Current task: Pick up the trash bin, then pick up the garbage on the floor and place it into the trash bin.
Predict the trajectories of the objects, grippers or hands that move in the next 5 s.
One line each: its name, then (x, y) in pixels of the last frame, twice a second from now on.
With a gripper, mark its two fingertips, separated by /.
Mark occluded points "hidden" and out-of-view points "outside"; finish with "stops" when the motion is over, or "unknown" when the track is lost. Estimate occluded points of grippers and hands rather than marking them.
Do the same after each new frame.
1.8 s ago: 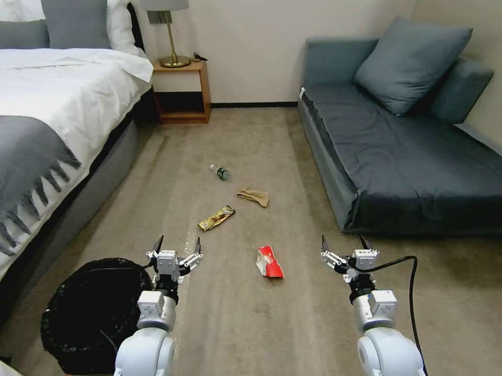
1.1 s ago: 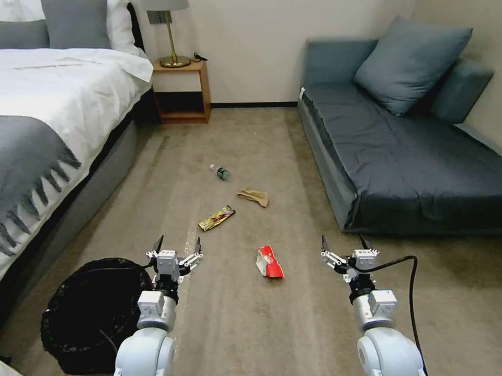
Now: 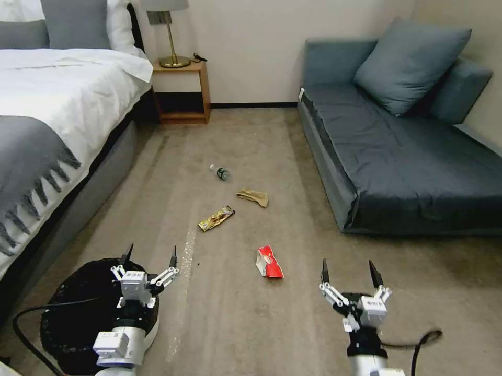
trash bin with black liner: (100, 316) (100, 316) (100, 316) (100, 316) (101, 317) (103, 317) (105, 317) (91, 300) (83, 290) stops
red and white carton: (270, 262) (270, 262) (270, 262) (270, 262) (270, 262) (270, 262) (270, 262) (270, 262) (270, 262) (270, 266) (270, 275)
robot's left gripper: (133, 247)/(175, 248) (121, 245)/(163, 246) (43, 257)/(90, 255) (21, 283)/(65, 284) (44, 304)/(83, 301) (63, 301)/(81, 299) (71, 299)/(76, 299) (55, 278)/(57, 277) (33, 273)/(35, 272) stops
robot's right gripper: (369, 262)/(324, 260) (370, 265)/(325, 262) (368, 270)/(326, 265) (368, 270)/(327, 265) (371, 273)/(329, 267) (372, 274)/(330, 267) (370, 273)/(329, 266) (369, 273)/(328, 267) (348, 273)/(308, 272) (335, 277)/(296, 283) (331, 279)/(294, 285)

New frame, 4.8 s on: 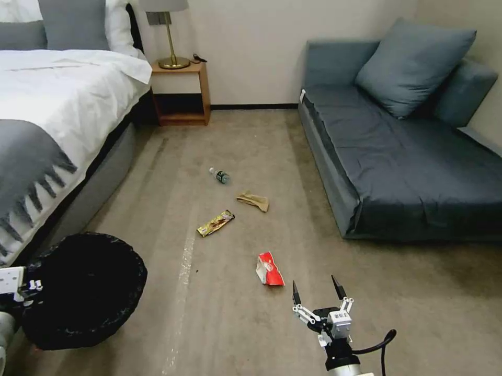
trash bin with black liner: (83, 291) (83, 292) (83, 293) (84, 295) (86, 299) (88, 301) (88, 302) (90, 301) stops
red and white carton: (270, 270) (270, 282) (271, 303) (272, 324) (272, 324) (272, 324) (272, 323) (255, 306) (211, 265) (150, 253) (97, 266)
yellow snack wrapper: (216, 223) (214, 232) (212, 246) (209, 259) stops
brown paper bag: (253, 201) (254, 209) (253, 220) (253, 231) stops
plastic bottle with green label: (220, 176) (219, 182) (217, 191) (215, 199) stops
robot's left gripper: (37, 272)/(39, 272) (37, 273)/(39, 273) (37, 273)/(39, 273) (37, 276)/(39, 276) (41, 278)/(42, 278) (42, 280)/(44, 280) (45, 281)/(46, 281) (47, 280)/(49, 280) (51, 280)/(52, 280) (46, 282)/(47, 282) (46, 281)/(47, 281)
robot's right gripper: (332, 278)/(294, 284) (327, 281)/(290, 288) (325, 282)/(288, 290) (308, 293)/(274, 304) (291, 297)/(264, 311) (277, 307)/(253, 323) (275, 313)/(261, 322) (268, 318)/(268, 318) (239, 262)/(239, 262) (142, 249)/(142, 249) (99, 263)/(99, 264)

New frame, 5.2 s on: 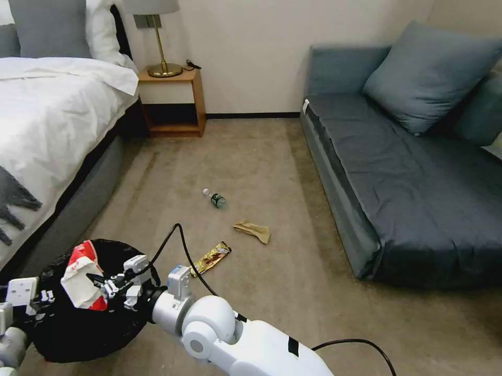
trash bin with black liner: (94, 301) (94, 300) (90, 303) (92, 301) (90, 301) (88, 301) (86, 303) (81, 306) (76, 308) stops
red and white carton: (85, 277) (98, 305) (98, 312) (100, 309) (99, 307) (96, 308) (95, 310) (92, 313) stops
yellow snack wrapper: (209, 259) (209, 259) (209, 259) (209, 259) (206, 280) (201, 310) (198, 330) stops
brown paper bag: (253, 231) (253, 231) (253, 231) (253, 231) (253, 248) (253, 271) (253, 287) stops
plastic bottle with green label: (215, 199) (215, 199) (215, 199) (215, 199) (213, 212) (209, 229) (207, 240) stops
robot's left gripper: (49, 280)/(50, 280) (49, 279)/(51, 279) (44, 284)/(46, 284) (43, 282)/(45, 282) (44, 281)/(45, 281) (39, 283)/(41, 283) (39, 284)/(41, 284) (28, 290)/(30, 290) stops
robot's right gripper: (91, 275)/(91, 275) (115, 268)/(94, 279) (194, 240)/(162, 265) (240, 252)/(212, 278) (246, 262)/(219, 287) (244, 269)/(219, 295) (237, 286)/(218, 317) (222, 286)/(217, 321) (219, 296)/(222, 329) (216, 302)/(219, 333) (212, 310)/(215, 327)

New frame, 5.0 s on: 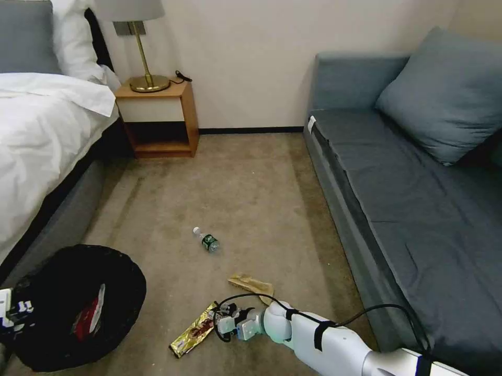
trash bin with black liner: (75, 308) (74, 309) (77, 308) (81, 308) (85, 307) (89, 306) (90, 308) (90, 309) stops
red and white carton: (89, 315) (87, 315) (91, 315) (95, 314) (97, 314) (99, 315) stops
yellow snack wrapper: (198, 330) (195, 325) (185, 286) (175, 247) (128, 254) (73, 272) (88, 298) (100, 320) stops
robot's left gripper: (26, 291)/(28, 291) (25, 292)/(26, 291) (25, 292)/(27, 291) (30, 293)/(32, 293) (34, 291)/(36, 291) (37, 290)/(39, 290) (38, 291)/(39, 290) (41, 294)/(43, 293) (39, 297)/(40, 297) stops
robot's right gripper: (212, 310)/(215, 327) (212, 319)/(212, 319) (219, 304)/(219, 304) (202, 258)/(202, 258) (98, 281)/(98, 281) (85, 284)/(76, 290) (131, 264)/(104, 288) (239, 254)/(217, 277) (271, 272)/(255, 294) (265, 282)/(256, 294) (260, 290)/(260, 290)

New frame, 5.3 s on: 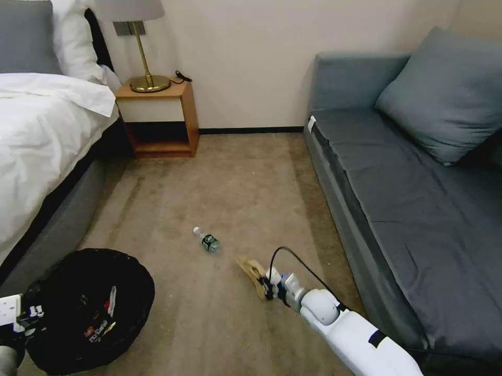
trash bin with black liner: (88, 312) (93, 310) (94, 309) (95, 307) (95, 306) (95, 309) (85, 308) (84, 308) (81, 308) (77, 308) (72, 307)
red and white carton: (102, 315) (107, 313) (108, 315) (107, 313) (104, 315) (105, 317) (96, 316) (95, 316) (92, 316) (88, 317) (85, 316)
yellow snack wrapper: (99, 322) (104, 321) (105, 321) (104, 319) (102, 318) (103, 320) (94, 319) (92, 319) (90, 319) (86, 320) (84, 318)
brown paper bag: (255, 277) (199, 240) (107, 274) (102, 267) (115, 301) (115, 304) (107, 302) (106, 302) (103, 302) (99, 303) (96, 304)
plastic bottle with green label: (207, 240) hidden (207, 240) (207, 240) (207, 240) (207, 240) (207, 240) (206, 255) (205, 272) (201, 299) (197, 321)
robot's left gripper: (37, 296)/(39, 296) (42, 296)/(44, 295) (44, 295)/(46, 294) (44, 291)/(46, 291) (44, 291)/(45, 291) (45, 295)/(46, 295) (36, 295)/(37, 295) (34, 295)/(36, 294) (30, 295)/(32, 294) (24, 296)/(25, 296) (20, 295)/(21, 295)
robot's right gripper: (259, 282)/(259, 282) (210, 248)/(210, 248) (117, 286)/(117, 286) (115, 278)/(112, 281) (141, 269)/(119, 289) (216, 246)/(188, 271) (233, 254)/(207, 277) (233, 259)/(208, 283) (235, 268)/(211, 291) (234, 279)/(211, 303) (222, 295)/(199, 321)

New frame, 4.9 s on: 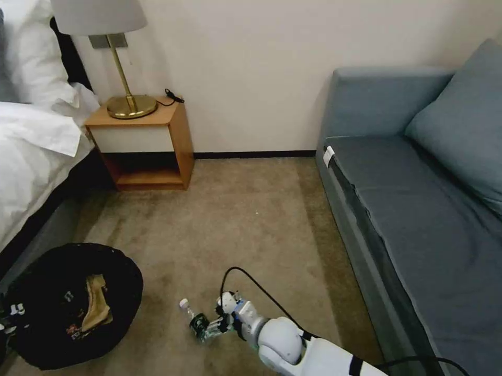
trash bin with black liner: (73, 306) (70, 309) (68, 309) (71, 309) (74, 307) (82, 305) (88, 306) (93, 304) (95, 302) (100, 299) (107, 295)
red and white carton: (85, 316) (84, 318) (84, 319) (85, 318) (88, 316) (96, 314) (101, 315) (104, 314) (107, 312) (109, 310) hidden
yellow snack wrapper: (84, 318) (82, 320) (82, 321) (84, 320) (86, 318) (94, 316) (99, 317) (103, 316) (105, 314) (110, 312) (118, 309)
brown paper bag: (96, 303) (94, 308) (94, 309) (96, 308) (99, 306) (104, 305) (109, 307) (113, 305) (116, 303) (121, 300) (133, 298)
plastic bottle with green label: (197, 321) (197, 323) (197, 323) (197, 324) (194, 323) (204, 287) (156, 252) (105, 263) (97, 271) (99, 309) (110, 305)
robot's left gripper: (20, 295)/(21, 295) (15, 298)/(17, 297) (14, 299)/(16, 299) (17, 299)/(18, 298) (20, 297)/(22, 296) (31, 293)/(32, 292) (39, 294)/(40, 293) (41, 293)/(43, 292) (43, 290)/(45, 290) (48, 289)/(50, 289) (62, 286)/(64, 285)
robot's right gripper: (225, 293)/(203, 319) (207, 304)/(187, 333) (203, 307)/(185, 336) (202, 316)/(190, 335) (200, 322)/(196, 328) (214, 293)/(209, 297) (169, 242)/(163, 246) (103, 265)/(94, 271) (112, 266)/(88, 284) (141, 255)/(103, 283) (246, 225)/(214, 240)

